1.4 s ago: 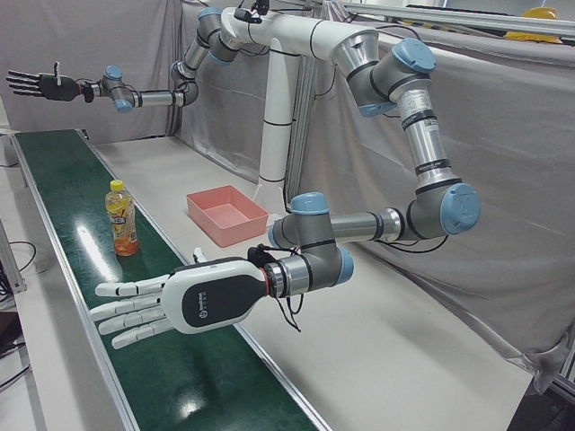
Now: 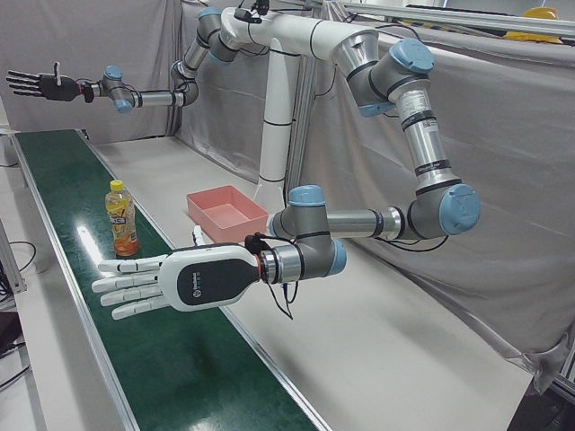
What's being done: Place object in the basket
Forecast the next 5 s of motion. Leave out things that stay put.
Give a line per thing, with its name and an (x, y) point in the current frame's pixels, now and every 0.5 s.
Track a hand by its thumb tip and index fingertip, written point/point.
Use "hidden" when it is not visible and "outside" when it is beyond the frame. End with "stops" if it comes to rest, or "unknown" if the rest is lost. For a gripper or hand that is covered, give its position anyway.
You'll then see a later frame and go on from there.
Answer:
orange drink bottle with yellow cap: (121, 220) (121, 220) (121, 220) (121, 220) (121, 220) (123, 221) (126, 222) (128, 217) (136, 198) (169, 184) (203, 170)
right robot hand: (197, 227)/(99, 266) (187, 227)/(95, 260) (177, 227)/(90, 254) (166, 224)/(85, 245) (153, 211)/(76, 228) (147, 207)/(85, 218) (143, 205)/(99, 211) (140, 198)/(110, 200) (147, 180)/(119, 182) (179, 169)/(155, 171) (210, 158)/(191, 159)

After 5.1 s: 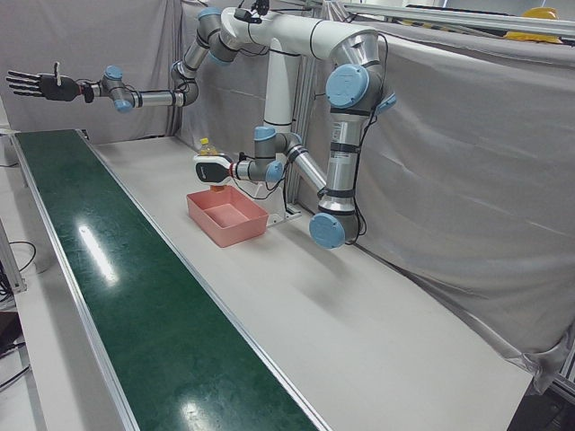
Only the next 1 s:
orange drink bottle with yellow cap: (211, 167) (216, 179) (220, 192)
right robot hand: (218, 155)/(200, 156) (220, 167)/(199, 171) (222, 178)/(198, 185)

